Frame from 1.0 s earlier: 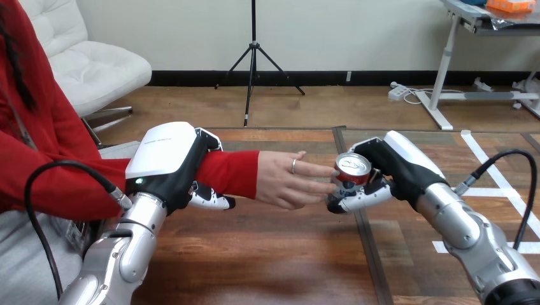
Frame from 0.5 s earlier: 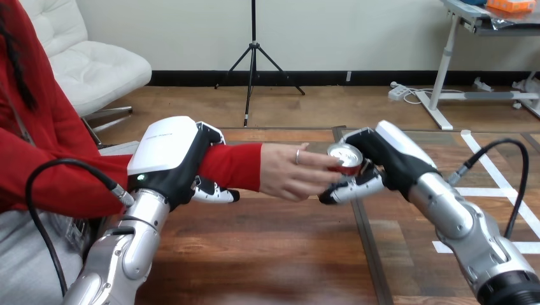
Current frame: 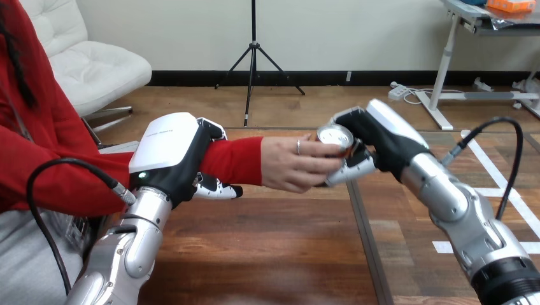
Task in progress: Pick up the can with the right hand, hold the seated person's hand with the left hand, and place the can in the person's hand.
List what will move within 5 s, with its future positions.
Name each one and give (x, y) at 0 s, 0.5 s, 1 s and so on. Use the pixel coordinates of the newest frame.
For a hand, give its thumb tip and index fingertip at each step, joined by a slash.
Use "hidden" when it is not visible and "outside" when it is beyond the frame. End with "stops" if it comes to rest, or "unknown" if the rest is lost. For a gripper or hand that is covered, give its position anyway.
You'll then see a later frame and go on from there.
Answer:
red and silver drink can: (332, 156) (320, 148) (312, 144) (310, 143) (308, 142) (306, 142) (304, 144) (302, 146) (303, 142) (311, 133) (314, 138)
left robot hand: (241, 192)/(226, 146) (242, 189)/(226, 143) (242, 184)/(224, 140) (240, 178)/(221, 135) (238, 171)/(218, 130) (237, 169)/(217, 128) (242, 171)/(223, 126) (259, 170)/(241, 117) (277, 161)/(257, 99) (288, 154)/(266, 85) (293, 162)/(272, 88)
right robot hand: (315, 183)/(328, 128) (304, 177)/(314, 120) (295, 173)/(304, 115) (288, 173)/(301, 112) (283, 172)/(298, 110) (281, 172)/(297, 111) (280, 175)/(294, 115) (278, 173)/(292, 117) (278, 160)/(293, 112) (284, 145)/(297, 107) (291, 141)/(299, 107)
person's hand: (310, 134)/(345, 149) (309, 124)/(342, 134) (308, 117)/(339, 123) (306, 114)/(335, 118) (303, 110)/(330, 112) (301, 110)/(327, 112) (299, 113)/(325, 114) (299, 112)/(326, 112) (301, 102)/(330, 99) (302, 92)/(334, 88) (300, 96)/(334, 90)

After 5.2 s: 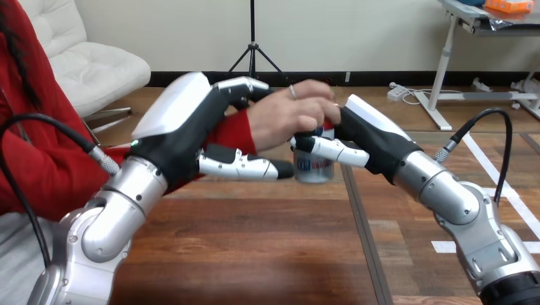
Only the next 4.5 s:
red and silver drink can: (314, 143) (302, 166) (279, 190) (240, 208) (199, 199) (174, 193) (165, 195) (160, 199) stops
left robot hand: (293, 170)/(273, 93) (289, 187)/(271, 105) (290, 191)/(269, 95) (291, 183)/(264, 88) (289, 173)/(258, 84) (291, 165)/(260, 81) (282, 155)/(267, 89) (261, 145)/(272, 111) (232, 158)/(259, 157) (216, 189)/(251, 193)
right robot hand: (294, 142)/(300, 109) (300, 141)/(294, 121) (296, 135)/(284, 128) (297, 135)/(279, 122) (298, 132)/(281, 115) (310, 137)/(288, 112) (332, 143)/(299, 108) (354, 147)/(312, 108) (370, 156)/(328, 128) (384, 183)/(343, 152)
person's hand: (299, 100)/(333, 95) (287, 124)/(319, 120) (265, 152)/(294, 155) (227, 186)/(255, 196) (185, 181)/(214, 190) (161, 176)/(191, 182) (152, 177)/(183, 178) (148, 179)/(180, 176) stops

